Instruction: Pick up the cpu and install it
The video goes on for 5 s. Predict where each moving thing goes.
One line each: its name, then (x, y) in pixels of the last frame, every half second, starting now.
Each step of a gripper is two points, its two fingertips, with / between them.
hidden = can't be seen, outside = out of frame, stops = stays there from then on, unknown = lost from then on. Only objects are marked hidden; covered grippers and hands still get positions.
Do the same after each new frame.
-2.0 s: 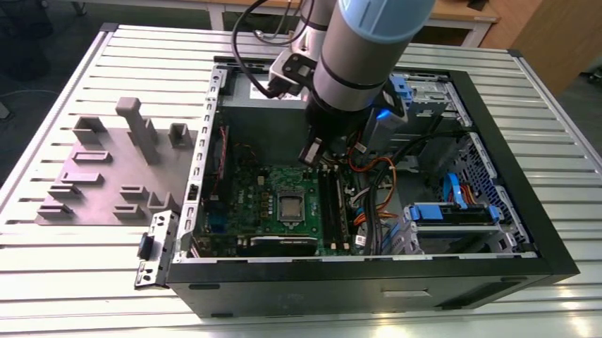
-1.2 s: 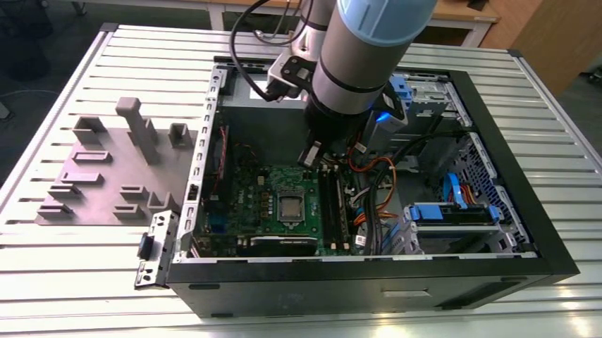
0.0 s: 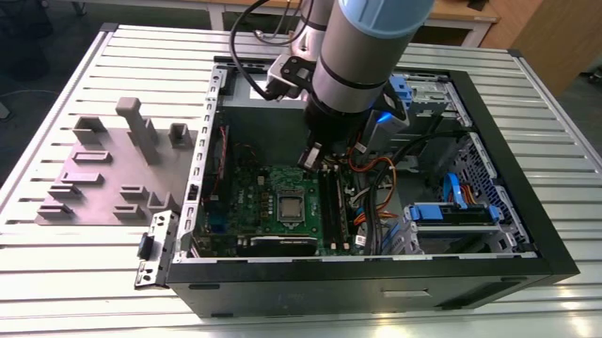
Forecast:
gripper: (315, 166)/(315, 166) (315, 168)/(315, 169) (315, 172)/(315, 173) (315, 177)/(315, 177) (315, 180)/(314, 180) (314, 181)/(314, 182) (314, 183)/(314, 183) stops

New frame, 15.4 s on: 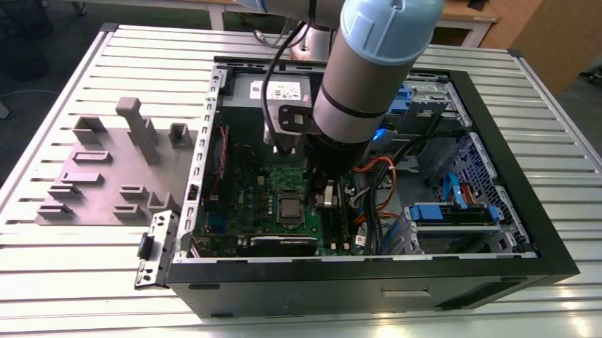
gripper: (313, 205)/(313, 205) (313, 206)/(313, 206) (313, 207)/(313, 207) (313, 209)/(313, 209) (313, 210)/(313, 210) (313, 211)/(313, 212) (313, 213)/(313, 214) (313, 215)/(313, 215) stops

